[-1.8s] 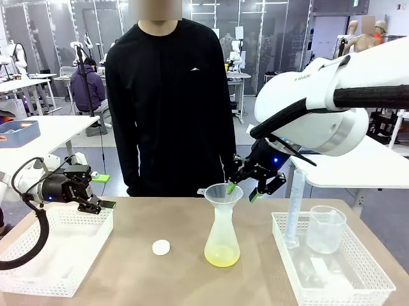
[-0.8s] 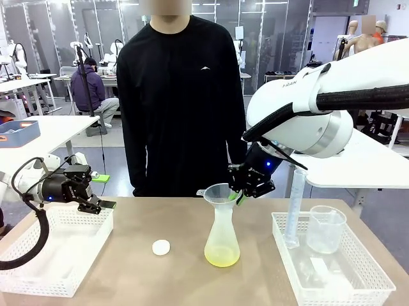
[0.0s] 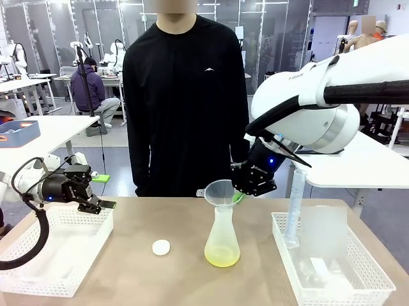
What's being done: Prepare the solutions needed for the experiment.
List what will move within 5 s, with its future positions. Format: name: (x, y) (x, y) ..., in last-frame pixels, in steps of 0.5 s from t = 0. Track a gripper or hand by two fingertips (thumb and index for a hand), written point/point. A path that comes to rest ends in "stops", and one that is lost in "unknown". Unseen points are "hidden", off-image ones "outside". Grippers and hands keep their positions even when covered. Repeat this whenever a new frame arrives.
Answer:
translucent plastic funnel: (222, 194) (217, 178) (219, 156) (236, 154) (275, 163) (319, 174) (335, 206) (332, 241) (321, 262) (333, 263) (334, 263)
conical flask with yellow liquid: (222, 240) (222, 240) (222, 240) (222, 240) (222, 240) (222, 240) (221, 238) (204, 212) (201, 208) (202, 201) (206, 195)
white screw cap: (161, 247) (161, 247) (161, 247) (161, 247) (161, 247) (161, 247) (161, 247) (161, 247) (161, 247) (161, 247) (170, 217)
hand on the left: outside outside outside outside outside (150, 199)/(146, 204) (152, 198)/(148, 204) (153, 200)/(148, 205) (153, 199)/(148, 205) (160, 207)/(156, 215) (173, 205)/(172, 222)
hand on the right: outside (238, 197)/(243, 201) (237, 196)/(243, 200) (237, 197)/(243, 201) (230, 200)/(239, 209) (221, 203)/(234, 220) (216, 204)/(229, 221) (204, 178)/(207, 196) (202, 174)/(202, 192) (205, 168)/(207, 185) (206, 163)/(211, 178)
robot's right gripper: (236, 200)/(235, 200) (230, 182)/(229, 181) (233, 161)/(232, 161) (249, 160)/(248, 159) (325, 168)/(324, 167) (351, 178)/(350, 177) (352, 211)/(350, 210) (355, 250)/(345, 245) (361, 251)/(339, 238) stops

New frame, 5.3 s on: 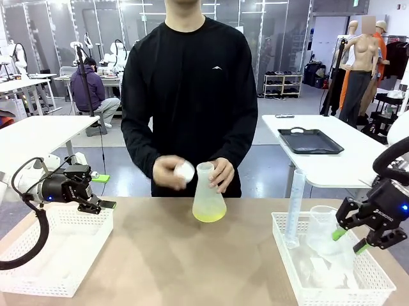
conical flask with yellow liquid: (208, 196) (191, 191) (196, 192) (197, 192) (198, 205) (189, 230) (184, 242) stops
white screw cap: (184, 171) (190, 159) (192, 162) (195, 162) (195, 174) (188, 200) (182, 212) stops
hand on the left: (182, 162)/(183, 184) (186, 156)/(189, 166) (191, 156)/(184, 168) (195, 154)/(187, 167) (197, 166)/(192, 177) (191, 193)/(187, 201) (182, 195)/(176, 203) outside outside outside (202, 197)/(198, 203)
hand on the right: (206, 164)/(211, 179) (197, 161)/(193, 172) (201, 161)/(196, 172) (202, 162)/(199, 172) (202, 169)/(210, 184) (220, 179)/(228, 189) (239, 187)/(239, 192) (234, 187)/(234, 192) (230, 184)/(231, 190) (236, 179)/(236, 184) (246, 176)/(245, 179)
robot's left gripper: (109, 181)/(115, 204) (109, 181)/(115, 204) (109, 181)/(115, 204) (109, 181)/(115, 204) (109, 181)/(115, 204) (109, 181)/(115, 204) (109, 181)/(115, 204) (109, 181)/(115, 204) (109, 181)/(115, 204) (108, 183)/(115, 203) (116, 187)/(126, 182)
robot's right gripper: (355, 251)/(336, 239) (317, 222)/(305, 205) (297, 200)/(292, 181) (296, 192)/(295, 172) stops

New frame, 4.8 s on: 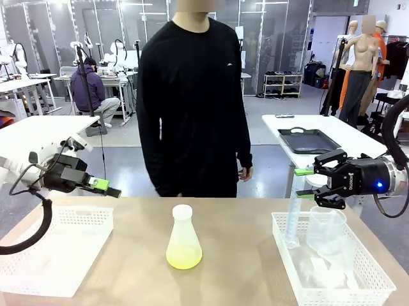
translucent plastic funnel: (334, 263) (334, 263) (334, 263) (328, 257) (307, 223) (305, 169) (312, 134) (315, 136) stops
white perforated basket: (329, 261) (329, 261) (329, 261) (324, 255) (300, 219) (293, 169) (301, 134) (305, 135) (306, 137) stops
clear graduated cylinder: (295, 210) (295, 210) (295, 210) (292, 205) (280, 180) (280, 143) (287, 114) (292, 117) (296, 119) stops
clear plastic beaker: (325, 229) (325, 229) (325, 229) (321, 225) (304, 197) (301, 155) (305, 123) (308, 127) (311, 129) stops
hand on the left: (181, 200)/(176, 205) (234, 194)/(231, 199) (291, 243)/(290, 250) (333, 276)/(338, 285) (298, 227)/(300, 237) (296, 174)/(297, 180) (313, 136)/(313, 141) (316, 135)/(315, 140) (317, 138)/(315, 143) stops
hand on the right: (243, 177)/(242, 180) (251, 174)/(251, 178) (264, 175)/(263, 181) (281, 193)/(287, 199) (285, 183)/(292, 185) (284, 149)/(289, 155) (289, 120)/(294, 122) (294, 122)/(299, 124) (298, 124)/(303, 126) stops
robot's left gripper: (109, 187)/(121, 192) (119, 188)/(129, 181) (124, 184)/(133, 176) (157, 182)/(170, 167) (156, 181)/(169, 166) (167, 185)/(182, 170) (167, 196)/(185, 182) (168, 199)/(186, 186) (171, 205)/(189, 191) (173, 218)/(190, 201) (166, 223)/(187, 208)

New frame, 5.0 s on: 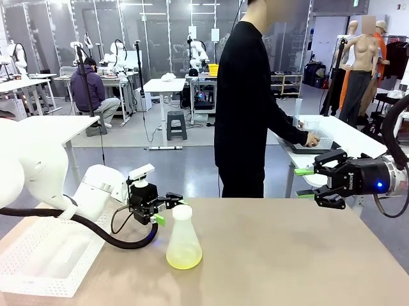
conical flask with yellow liquid: (184, 242) (184, 242) (184, 242) (184, 241) (184, 240) (184, 240) (184, 236) (180, 222) (160, 193) (124, 157) (78, 162)
white screw cap: (182, 212) (182, 212) (182, 212) (182, 211) (182, 210) (182, 209) (184, 205) (181, 190) (159, 160) (119, 124) (66, 129)
robot's left gripper: (166, 223)/(187, 208) (173, 228)/(195, 214) (175, 233)/(198, 219) (178, 233)/(199, 219) (189, 231)/(199, 224) (196, 226)/(196, 226) (196, 225)/(199, 223) (195, 212)/(200, 209) (177, 176)/(183, 173) (136, 140)/(142, 137) (88, 143)/(93, 140)

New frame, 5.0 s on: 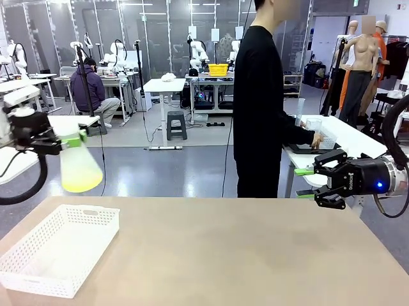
conical flask with yellow liquid: (78, 162) (58, 184) (53, 201) (54, 207) (54, 218) (54, 233) (55, 238) stops
white screw cap: (66, 129) (47, 155) (43, 173) (43, 179) (42, 190) (42, 204) (43, 210) stops
robot's left gripper: (88, 143)/(93, 140) (67, 171)/(71, 166) (61, 192)/(66, 187) (61, 190)/(66, 186) (59, 205)/(65, 199) (57, 221)/(63, 216) (59, 227)/(65, 222) (49, 233)/(68, 220) (42, 233)/(68, 215) stops

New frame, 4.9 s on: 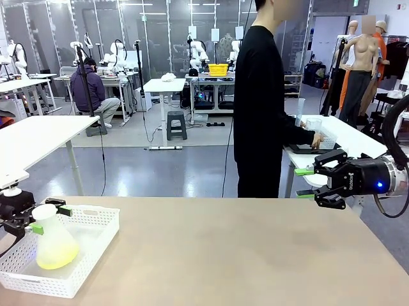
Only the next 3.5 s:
robot's left gripper: (43, 232)/(69, 214) (39, 225)/(66, 207) (27, 212)/(53, 195) (4, 175)/(40, 168) outside/(30, 168) outside/(22, 181) outside/(8, 215) (28, 173)/(38, 206)

